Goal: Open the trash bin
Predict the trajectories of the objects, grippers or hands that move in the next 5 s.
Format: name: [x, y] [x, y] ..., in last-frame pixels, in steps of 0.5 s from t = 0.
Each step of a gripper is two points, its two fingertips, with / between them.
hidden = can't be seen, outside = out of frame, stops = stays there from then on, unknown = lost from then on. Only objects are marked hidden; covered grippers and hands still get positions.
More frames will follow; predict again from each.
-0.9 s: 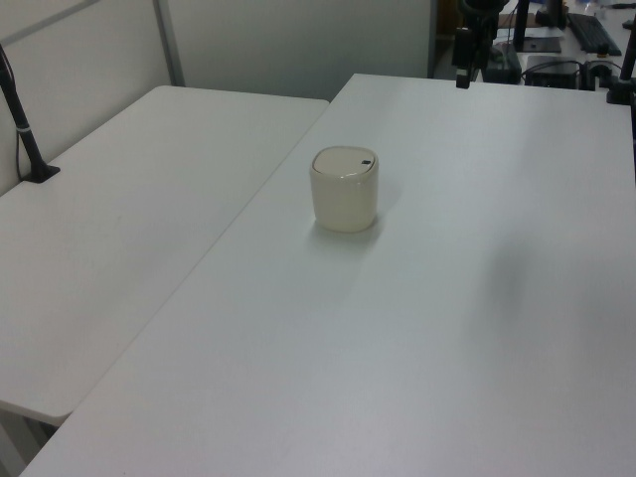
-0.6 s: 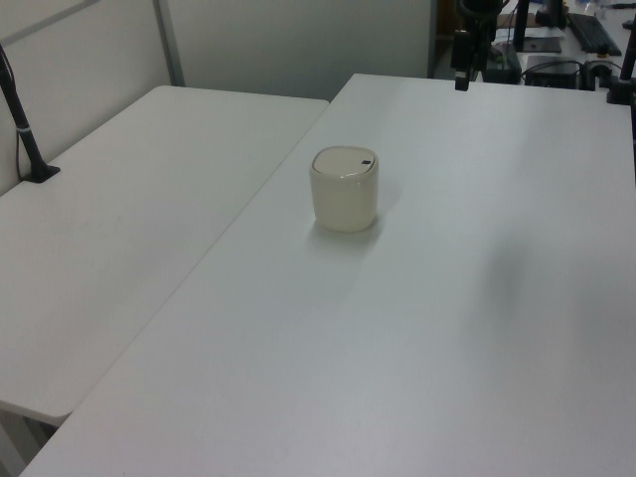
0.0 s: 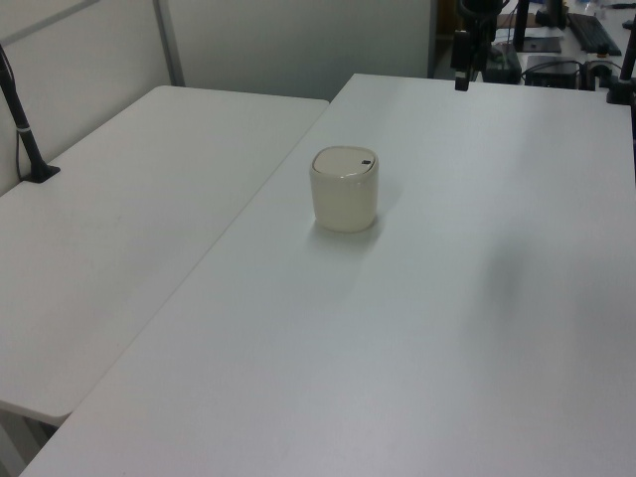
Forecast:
gripper: [478, 72]/[462, 90] [473, 71]/[463, 90] [447, 88]/[439, 102] [412, 108]/[408, 110] [385, 111]/[385, 111] [367, 135]/[367, 135] [355, 154]/[355, 154] [356, 161]/[356, 161] [358, 146]/[358, 146] [396, 102]/[396, 102] [430, 88]/[428, 89]

